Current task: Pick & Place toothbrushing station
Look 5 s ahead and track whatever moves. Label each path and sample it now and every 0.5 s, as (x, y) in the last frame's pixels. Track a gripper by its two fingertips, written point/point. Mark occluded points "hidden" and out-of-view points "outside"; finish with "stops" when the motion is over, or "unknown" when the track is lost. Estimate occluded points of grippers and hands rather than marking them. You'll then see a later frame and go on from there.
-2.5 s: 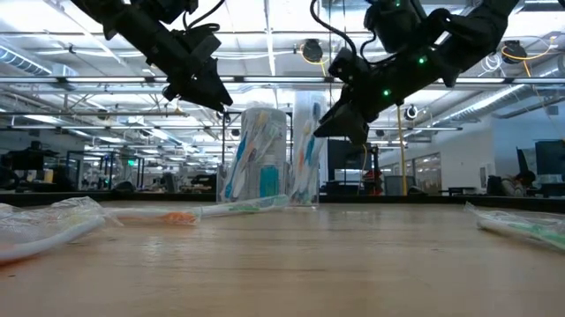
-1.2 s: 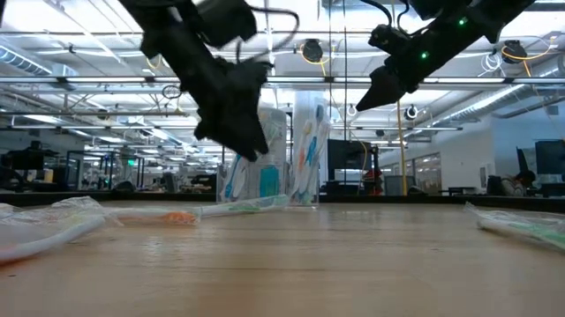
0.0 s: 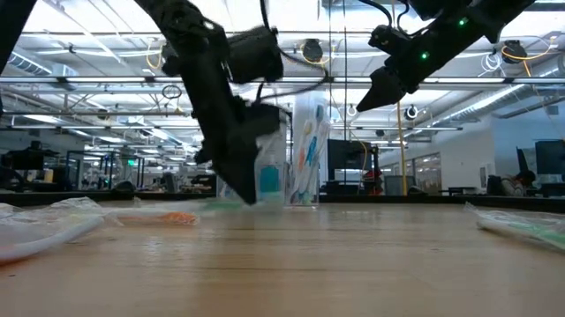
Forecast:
wrapped green and white toothbrush: (208, 207) (225, 109) (237, 106) (243, 143) (246, 154) stops
robot's left gripper: (252, 202)/(253, 202) (246, 73)/(246, 72) (245, 72)/(245, 72) (254, 113)/(254, 113) (249, 132)/(250, 132) (246, 132)/(253, 132) (238, 107)/(251, 107) (251, 33)/(259, 26) (164, 118)/(147, 108) outside outside

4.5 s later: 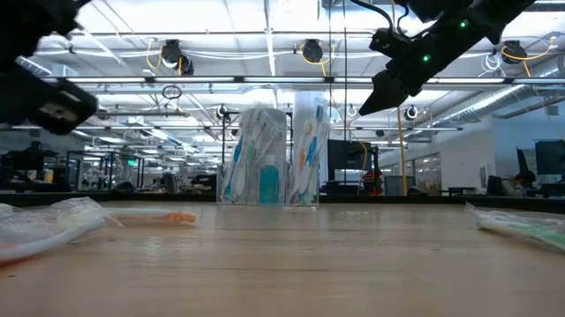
robot's left gripper: outside outside outside outside (9, 89)/outside outside outside outside outside outside outside

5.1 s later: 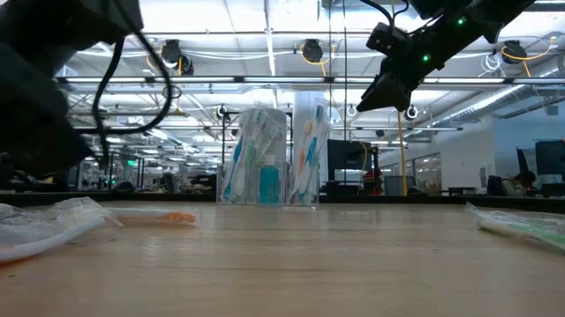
small blue mouthwash bottle: hidden (136, 180) (254, 127) (264, 156) (270, 177) stops
wrapped orange and white toothbrush: (117, 216) (120, 215) (162, 210) stops
robot's left gripper: outside (164, 171)/(169, 164) (264, 106)/(269, 102) (267, 138)/(273, 137) (265, 146)/(273, 144) (264, 147)/(274, 144) (260, 93)/(266, 85) (252, 77)/(256, 70) (252, 70)/(256, 68) (255, 57)/(259, 59) (254, 57)/(258, 60)
robot's right gripper: (359, 107)/(363, 98) (359, 107)/(363, 97) (355, 101)/(360, 92) (355, 102)/(360, 92) (355, 102)/(360, 92) (355, 102)/(360, 92) (354, 101)/(361, 93) (364, 117)/(371, 112) (340, 105)/(344, 109) (302, 107)/(308, 121) (536, 183)/(478, 202)

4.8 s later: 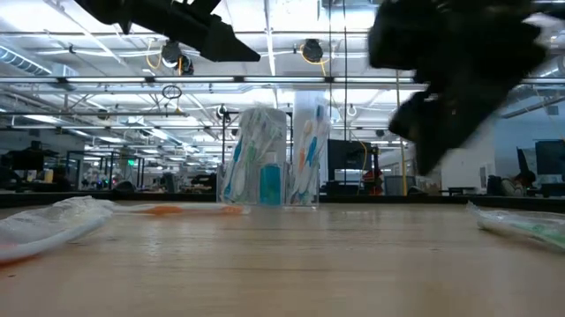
wrapped green and white toothbrush: (526, 228) (528, 232) (493, 208) (402, 140) (312, 71) (302, 44) (303, 39) (303, 40) (299, 50) (295, 61) (308, 80)
robot's left gripper: (255, 55)/(259, 58) (253, 60)/(257, 62) (253, 60)/(257, 62) (252, 62)/(257, 63) (229, 52)/(236, 53) (254, 24)/(254, 17) (288, 24)/(290, 16) (290, 21)/(291, 18) (289, 29)/(290, 28) (286, 48)/(286, 47) (294, 55)/(294, 55)
robot's right gripper: (433, 144)/(410, 170) outside/(494, 233) (484, 236)/(458, 230) (331, 142)/(330, 141) (313, 74)/(314, 74) (302, 46)/(301, 47) (302, 40)/(302, 40) (302, 40)/(302, 41) (302, 41)/(301, 47) (302, 37)/(301, 47) (303, 33)/(301, 44)

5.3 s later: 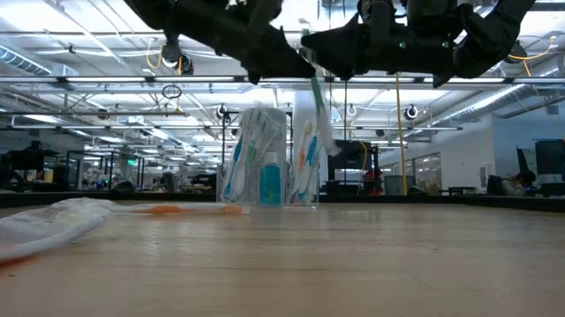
wrapped green and white toothbrush: (319, 92) (319, 92) (320, 93) (320, 93) (317, 94) (312, 96) (307, 114) (302, 138) (299, 152) stops
robot's left gripper: (311, 73)/(311, 72) (315, 74)/(315, 73) (314, 74)/(315, 74) (314, 75)/(314, 75) (309, 82)/(313, 78) (266, 73)/(271, 70) (258, 57)/(263, 53) (251, 69)/(255, 65) (248, 73)/(252, 69) (245, 76)/(249, 73) (229, 96)/(231, 92)
robot's right gripper: (302, 42)/(301, 52) (302, 51)/(301, 57) (301, 53)/(301, 56) (301, 54)/(301, 55) (301, 54)/(301, 56) (303, 60)/(305, 61) (288, 82)/(290, 83) (289, 127)/(291, 127) (288, 119)/(292, 120) (286, 115)/(295, 113) (319, 99)/(324, 98)

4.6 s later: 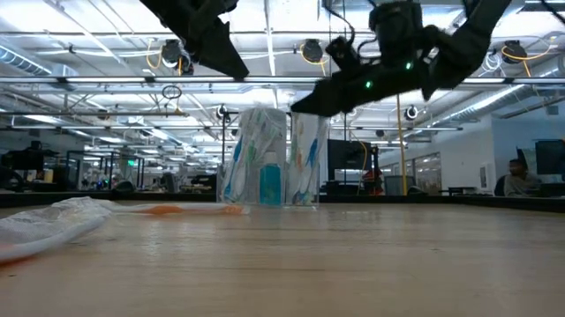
wrapped orange and white toothbrush: (165, 210) (165, 210) (165, 210) (165, 210) (183, 209) (194, 209) (193, 209) (190, 209) (204, 211) (258, 212) (259, 211)
robot's left gripper: (244, 77)/(248, 74) (221, 107)/(222, 104) (160, 171)/(141, 173) (164, 183)/(136, 195) (170, 202)/(144, 213) (225, 174)/(202, 192) (198, 194)/(179, 203) (174, 202)/(150, 216) (202, 202)/(176, 221) (261, 183)/(234, 201) (265, 185)/(241, 201)
robot's right gripper: (292, 111)/(301, 109) (321, 92)/(327, 92) stops

